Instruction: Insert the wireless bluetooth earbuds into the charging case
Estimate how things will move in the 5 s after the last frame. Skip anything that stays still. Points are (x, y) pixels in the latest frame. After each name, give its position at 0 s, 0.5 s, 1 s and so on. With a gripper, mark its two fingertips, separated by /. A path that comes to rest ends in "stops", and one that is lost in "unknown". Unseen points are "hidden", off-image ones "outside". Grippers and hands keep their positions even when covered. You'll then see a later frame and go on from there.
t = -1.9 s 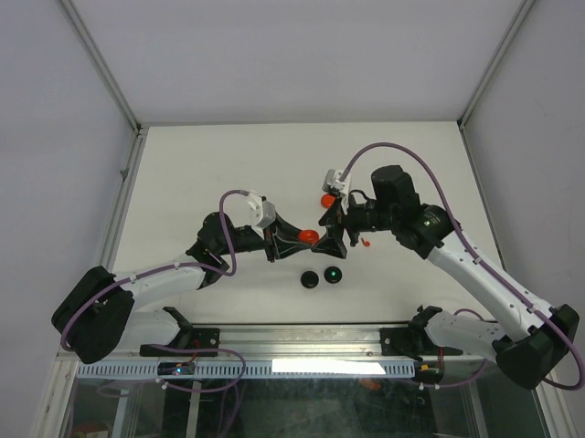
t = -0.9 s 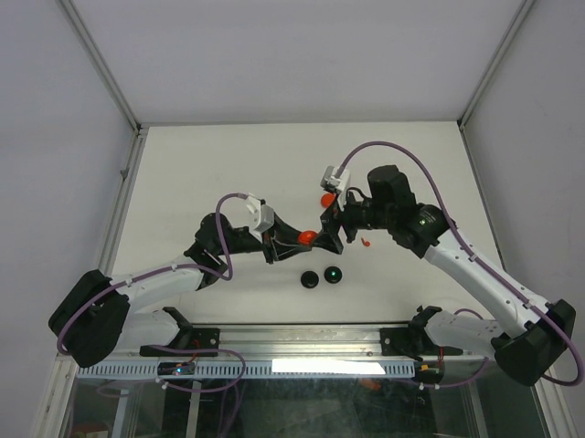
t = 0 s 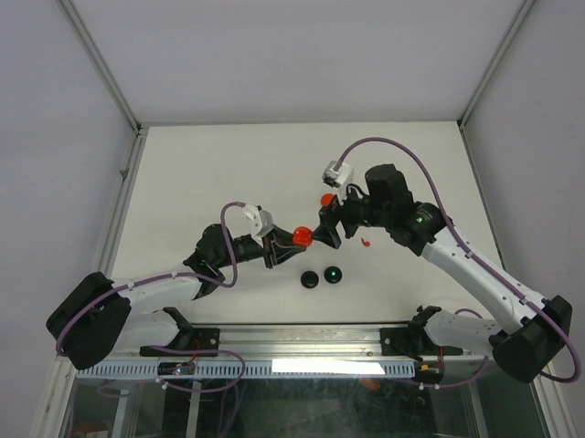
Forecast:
red charging case: (303, 236) (276, 224) (271, 222) (271, 223) (272, 224) (273, 225) (274, 227) (276, 229) (280, 229) (286, 223) (292, 220)
red earbud: (366, 243) (366, 243) (366, 243) (366, 243) hidden (366, 246) (366, 246) (365, 246) (364, 245) hidden (314, 207)
robot's left gripper: (303, 239)/(305, 245) (274, 226)/(277, 229) (272, 227)/(276, 230) (272, 227)/(276, 231) (273, 229)/(277, 232) (274, 230)/(278, 233) (275, 231)/(279, 234) (277, 233)/(280, 237) (281, 234)/(284, 239) (287, 224)/(290, 229) (295, 223)/(297, 229)
robot's right gripper: (312, 235)/(326, 214) (316, 231)/(337, 220) (341, 233)/(365, 230) (342, 235)/(364, 234) (340, 241)/(358, 240) (345, 244)/(363, 243) (359, 243)/(372, 242) (364, 243)/(368, 243) (359, 235)/(362, 235) (337, 206)/(340, 205) (309, 207)/(312, 204)

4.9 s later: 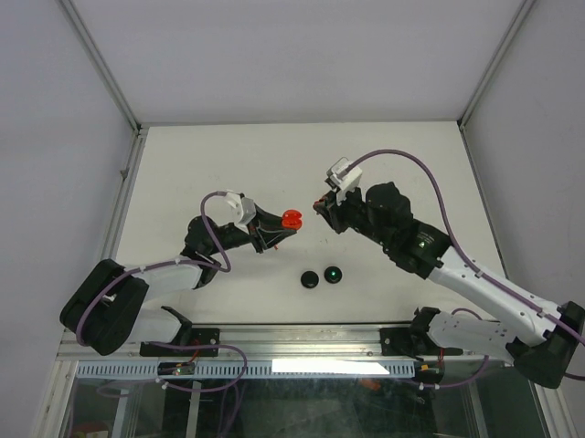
red charging case: (292, 220) (293, 221) (294, 222) (294, 222) (294, 222) (293, 219) (291, 216) (291, 217) (280, 212) (268, 206) (242, 209)
red earbud: (318, 203) (301, 218) (299, 220) (298, 221) (297, 222) hidden hidden hidden hidden hidden hidden
robot's left gripper: (294, 223)/(296, 229) (297, 224)/(298, 230) (299, 225)/(300, 232) (299, 226)/(300, 231) (299, 225)/(300, 230) (297, 223)/(298, 229) (295, 219)/(296, 225) (295, 220)/(297, 226) (295, 222)/(297, 228) (277, 208)/(281, 212) (240, 214)/(245, 214)
robot's right gripper: (316, 204)/(318, 201) (298, 217)/(300, 213) (296, 218)/(298, 214) (294, 221)/(296, 218) (294, 223)/(296, 218) (290, 234)/(297, 220) (292, 232)/(311, 207) (292, 222)/(316, 201) (304, 214)/(331, 194) (295, 227)/(319, 208) (277, 239)/(295, 229)

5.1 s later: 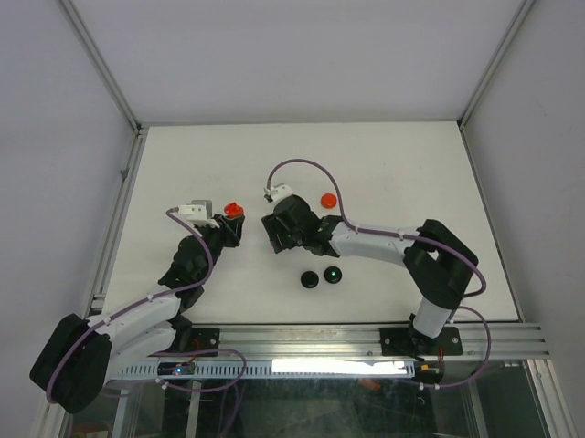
red charging case: (234, 211) (230, 211) (231, 211) (238, 213) (244, 214) (248, 214) (253, 214) (264, 210) (274, 206) (282, 204) (282, 203)
robot's left gripper: (236, 215)/(241, 215) (232, 215)/(238, 215) (233, 215)/(239, 215) (240, 216)/(245, 216) (247, 218)/(252, 219) (248, 218)/(253, 219) (255, 217)/(260, 219) (265, 215)/(269, 219) (278, 208)/(282, 213) (287, 206)/(290, 212) (285, 204)/(289, 210)
robot's right gripper: (272, 241)/(288, 232) (272, 248)/(283, 242) (274, 243)/(279, 240) (301, 244)/(305, 242) (308, 247)/(314, 244) (303, 244)/(308, 241) (306, 243)/(309, 242) (301, 209)/(304, 208) (290, 201)/(293, 200) (281, 199)/(283, 198) (278, 204)/(280, 203)

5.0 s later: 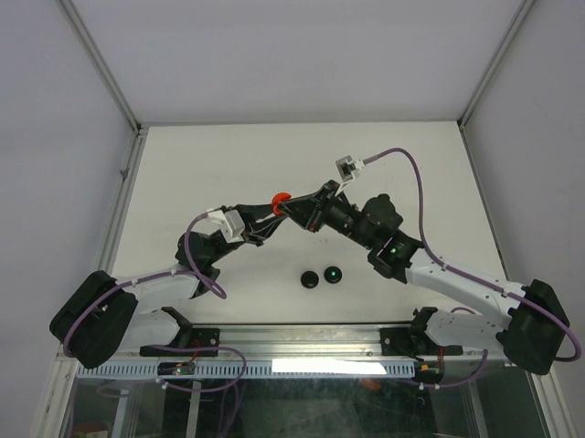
red charging case: (282, 203) (281, 203) (280, 203) (278, 202) (275, 199) (273, 197) (276, 201) (280, 204) (283, 208) (287, 216) (292, 224)
robot's left gripper: (286, 204)/(289, 210) (286, 204)/(289, 210) (284, 203)/(288, 209) (283, 202)/(287, 208) (280, 202)/(285, 208) (276, 197)/(281, 202) (280, 203)/(284, 208) (283, 207)/(287, 212) (285, 208)/(289, 213) (287, 212)/(291, 217) (297, 227)/(299, 233)
robot's right gripper: (279, 204)/(280, 202) (279, 202)/(281, 201) (280, 202)/(282, 201) (280, 203)/(282, 202) (279, 205)/(281, 204) (279, 212)/(287, 210) (279, 206)/(289, 199) (275, 218)/(285, 210) (270, 221)/(279, 213) (270, 219)/(280, 210) (286, 220)/(298, 206)

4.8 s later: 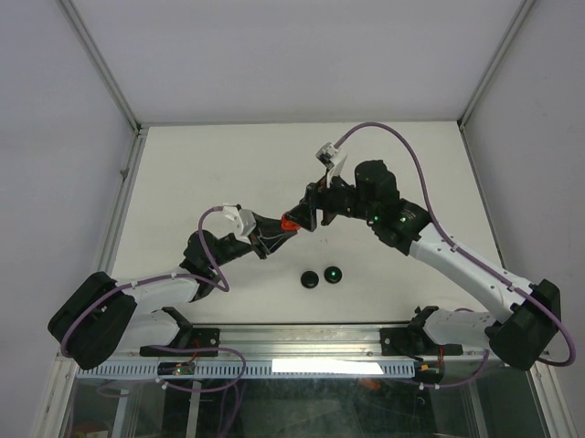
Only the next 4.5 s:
red charging case: (291, 222) (294, 228) (295, 230) (302, 223) (318, 222) (318, 215) (312, 214) stops
robot's left gripper: (293, 224)/(296, 229) (299, 231)/(301, 237) (298, 229)/(300, 234) (303, 227)/(306, 229) (318, 227)/(322, 227) (313, 218)/(321, 216) (290, 217)/(308, 212) (241, 201)/(269, 195) (176, 193)/(212, 189) (177, 202)/(213, 200)
robot's right gripper: (285, 215)/(299, 202) (283, 231)/(292, 217) (287, 238)/(293, 222) (305, 225)/(322, 212) (332, 217)/(355, 209) (337, 215)/(361, 209) (350, 214)/(379, 208) (374, 214)/(410, 212) (383, 211)/(420, 212) (384, 211)/(421, 212)

